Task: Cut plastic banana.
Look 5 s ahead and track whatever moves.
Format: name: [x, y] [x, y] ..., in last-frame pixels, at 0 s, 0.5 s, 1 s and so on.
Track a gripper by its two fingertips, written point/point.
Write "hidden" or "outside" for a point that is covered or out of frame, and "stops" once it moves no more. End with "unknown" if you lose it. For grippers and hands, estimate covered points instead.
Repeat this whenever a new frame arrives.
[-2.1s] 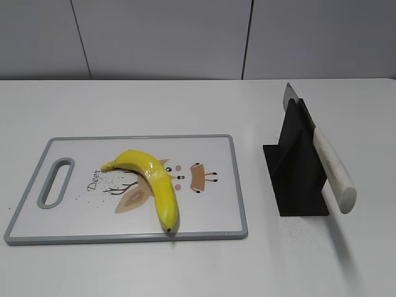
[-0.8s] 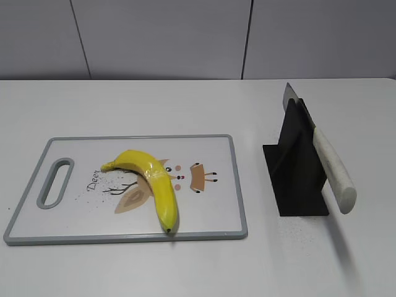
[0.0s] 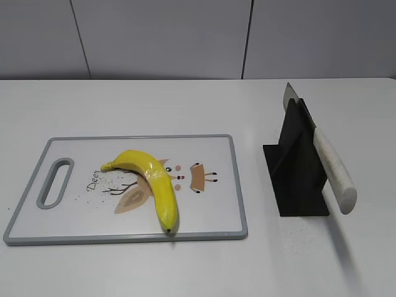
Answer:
knife with white handle: [317, 142] [317, 142] [317, 142] [318, 142] [318, 142] [328, 131] [335, 95] [308, 73] [258, 75] [205, 91] [187, 99]
robot's left gripper: outside outside outside outside outside outside outside outside outside outside [49, 68]/[52, 105]
robot's right gripper: outside outside [324, 159]/[369, 156] [317, 182]/[354, 180] [327, 184]/[340, 184] [335, 167]/[348, 167] [347, 134]/[362, 134] [327, 100]/[337, 95] [306, 103]/[309, 96] [271, 115]/[270, 106] [242, 121]/[240, 113]

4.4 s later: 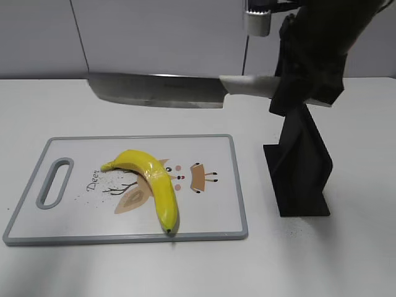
knife with white handle: [207, 90] [189, 98] [170, 106] [168, 111] [181, 154] [177, 149] [167, 128] [161, 116] [167, 110] [197, 75] [260, 76]
robot's left gripper: outside [42, 61]/[46, 98] [79, 97]/[79, 123] [86, 123]/[86, 123] [111, 175]/[111, 175] [113, 173]/[113, 173] [93, 137]/[93, 138] [83, 117]/[83, 120] [75, 80]/[83, 118] outside/[9, 85] outside
robot's right gripper: [276, 111]/[275, 103] [242, 122]/[241, 113] [240, 120]/[239, 111] [238, 117]/[237, 108] [231, 168]/[230, 161] [232, 171]/[231, 164] [236, 141]/[234, 133] [235, 126]/[234, 118] [231, 129]/[230, 121] [239, 102]/[245, 97] [286, 109]/[297, 106]

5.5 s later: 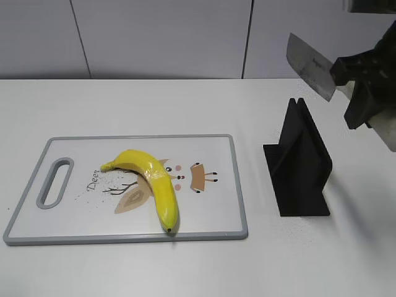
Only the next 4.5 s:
knife with white handle: [344, 92] [340, 94] [335, 108] [330, 121] [324, 131] [318, 140] stops
robot's right gripper: [354, 122]/[368, 122] [349, 125]/[362, 126] [345, 142]/[358, 142] [337, 157]/[349, 157] [315, 162]/[355, 165] [332, 147]/[379, 141] outside outside outside outside

